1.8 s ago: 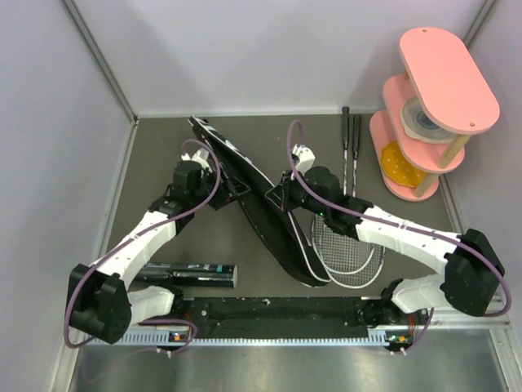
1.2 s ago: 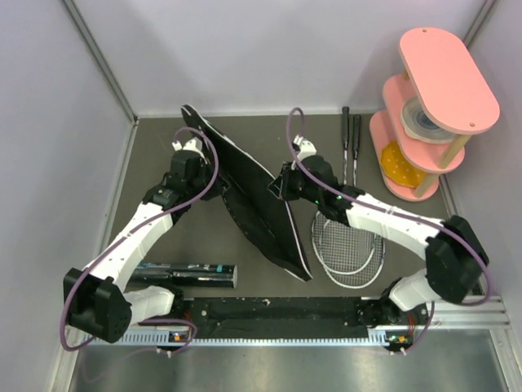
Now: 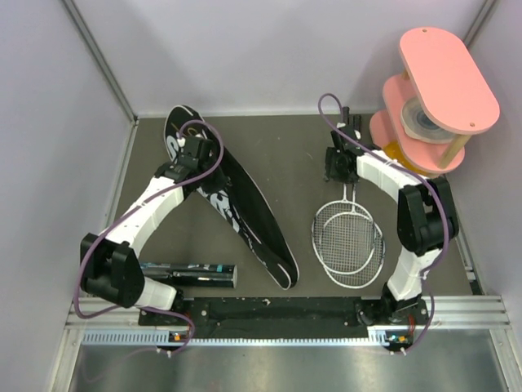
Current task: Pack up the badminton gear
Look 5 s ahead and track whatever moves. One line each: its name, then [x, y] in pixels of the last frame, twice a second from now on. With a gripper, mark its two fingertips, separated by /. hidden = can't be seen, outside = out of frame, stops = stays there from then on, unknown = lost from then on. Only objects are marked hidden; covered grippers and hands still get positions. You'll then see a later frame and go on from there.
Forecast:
white badminton racket: [344, 207] [343, 206] [339, 202] [333, 174] [356, 182] [358, 195] [333, 213] [321, 220] stops
robot's left gripper: [229, 185]/[229, 185] [228, 184]/[228, 184] [227, 183]/[227, 183] [225, 182]/[225, 182] [226, 184]/[226, 184] [226, 184]/[226, 184] [225, 184]/[225, 184] [218, 183]/[218, 183] [214, 180]/[214, 180] stops
robot's right gripper: [329, 180]/[345, 182] [338, 183]/[348, 184] [342, 182]/[342, 182] [343, 136]/[343, 136] [389, 163]/[390, 163] [386, 206]/[386, 206] [354, 217]/[354, 217] [342, 206]/[345, 222] [316, 192]/[336, 183] [337, 205]/[342, 192] [330, 215]/[333, 205]

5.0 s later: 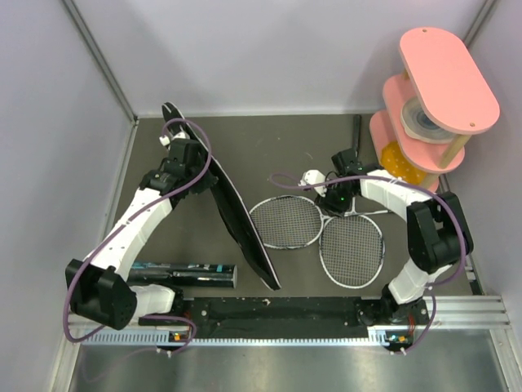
black racket bag: [224, 197] [223, 197] [219, 195] [208, 189] [208, 182] [213, 186] [218, 187] [228, 182] [234, 178] [239, 179] [245, 183]
white badminton racket: [321, 218] [319, 218] [315, 211] [316, 188] [307, 183] [298, 184] [283, 192] [278, 193] [270, 189] [259, 182] [255, 175]
robot's left gripper: [214, 181]/[214, 181] [214, 181]/[214, 181] [211, 180]/[211, 180] [199, 178]/[199, 178] [208, 174]/[208, 174] [216, 176]/[216, 176] [221, 177]/[221, 177] [236, 173]/[236, 173] [246, 171]/[246, 171] [245, 172]/[245, 172] [239, 173]/[239, 173]
robot's right gripper: [330, 215]/[333, 205] [326, 221]/[328, 214] [322, 214]/[322, 214] [329, 192]/[330, 192] [317, 189]/[317, 189] [303, 194]/[303, 194] [284, 198]/[285, 198] [276, 199]/[276, 199] [265, 191]/[265, 191] [256, 180]/[256, 179] [255, 179]/[255, 179]

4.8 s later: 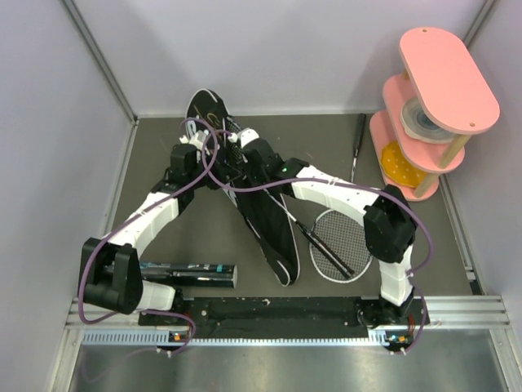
black racket bag: [245, 185] [245, 181] [250, 183] [258, 191] [260, 193] [252, 190] [250, 180] [251, 182] [254, 191] [254, 197] [254, 200]
white badminton racket: [255, 177] [253, 171] [251, 170] [250, 175] [255, 176] [252, 172] [246, 162] [243, 167] [244, 174] [242, 179] [242, 181]
robot's right gripper: [254, 176]/[254, 176] [256, 181]/[256, 181] [244, 157]/[244, 157] [240, 167]/[243, 166] [262, 206]/[274, 200] [266, 209]/[267, 209] [251, 184]/[252, 184] [253, 189]/[253, 189] [248, 191]/[267, 182] [304, 173]/[327, 164] [330, 183]/[348, 186]

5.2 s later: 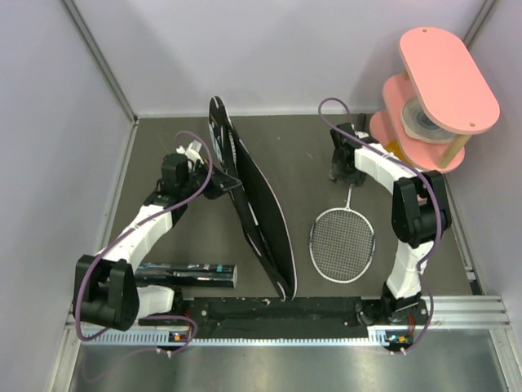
white badminton racket: [242, 182] [239, 183] [239, 183] [237, 181] [244, 180] [247, 180] [248, 179] [249, 178] [251, 178] [251, 176] [247, 174]
white badminton racket: [346, 214] [346, 214] [340, 210] [329, 191] [308, 141] [290, 102] [272, 81] [256, 87] [249, 115] [255, 137] [254, 145]
robot's left gripper: [240, 183]/[240, 183] [237, 184]/[237, 184] [236, 184]/[236, 184] [235, 183]/[235, 183] [240, 179]/[240, 179] [244, 175]/[244, 175] [245, 173]/[245, 173] [245, 171]/[245, 171] [246, 169]/[246, 169] [244, 167]/[244, 167] [244, 163]/[244, 163]
robot's right gripper: [339, 182]/[355, 185] [342, 188]/[352, 190] [345, 189]/[345, 189] [330, 166]/[330, 166] [306, 126]/[306, 126] [283, 73]/[283, 72] [272, 49]/[272, 49] [248, 77]/[248, 77] [246, 123]/[246, 123] [253, 144]/[253, 144] [246, 133]/[246, 133]

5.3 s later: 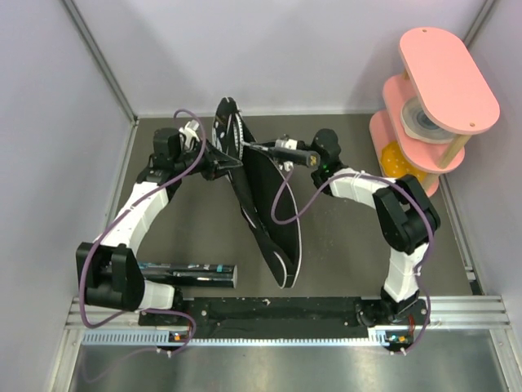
black racket bag: [259, 191] [253, 194] [253, 185] [248, 182] [248, 185] [247, 194] [251, 197] [259, 201] [268, 205] stops
white badminton racket: [245, 174] [243, 176] [241, 169] [237, 165] [238, 167] [241, 176] [243, 179] [250, 182] [257, 186] stops
white badminton racket: [252, 149] [253, 161] [250, 161] [246, 167] [245, 173] [245, 181] [248, 183] [255, 184] [262, 185] stops
robot's left gripper: [242, 164]/[242, 164] [238, 165]/[238, 165] [234, 160]/[234, 160] [231, 159]/[231, 159] [234, 170]/[234, 170] [236, 177]/[236, 177] [238, 178]/[238, 178] [252, 183]/[252, 183] [262, 192]/[262, 192] [259, 197]/[259, 197] [256, 196]/[256, 196]
robot's right gripper: [250, 145]/[250, 145] [258, 167]/[262, 145] [290, 191]/[301, 164] [303, 204]/[326, 181] [267, 192]/[288, 184] [253, 205]/[265, 200] [251, 211]/[259, 208] [266, 206]/[266, 206] [276, 196]/[276, 196] [270, 197]/[270, 197] [268, 200]/[269, 200]

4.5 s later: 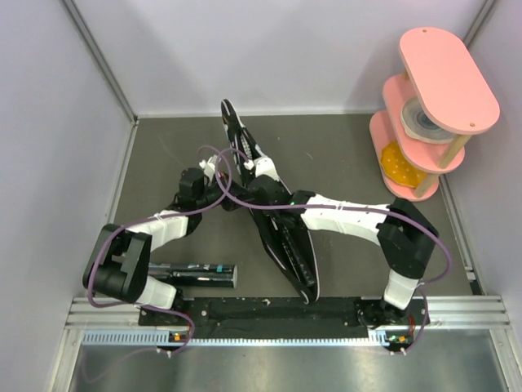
black racket bag: [273, 205] [270, 203] [272, 208] [270, 208] [265, 208] [261, 208] [263, 209] [267, 208] stops
white badminton racket: [266, 185] [263, 185] [263, 189] [261, 189] [258, 189] [255, 189] [257, 190] [260, 190] [263, 190] stops
robot's left gripper: [259, 197]/[259, 197] [256, 196]/[256, 196] [256, 203]/[256, 203] [256, 204]/[256, 204] [256, 202]/[261, 198] [247, 194]/[261, 186] [250, 186]/[260, 181] [255, 185]/[255, 185] [263, 187]/[263, 187] stops
robot's right gripper: [270, 197]/[270, 197] [268, 200]/[269, 200] [256, 194]/[279, 183] [270, 186]/[288, 178] [267, 193]/[267, 193] [259, 196]/[259, 196] [257, 198]/[259, 198] [258, 199]/[272, 197] [269, 149]/[282, 149] [260, 136]/[266, 139] [258, 131]/[260, 133]

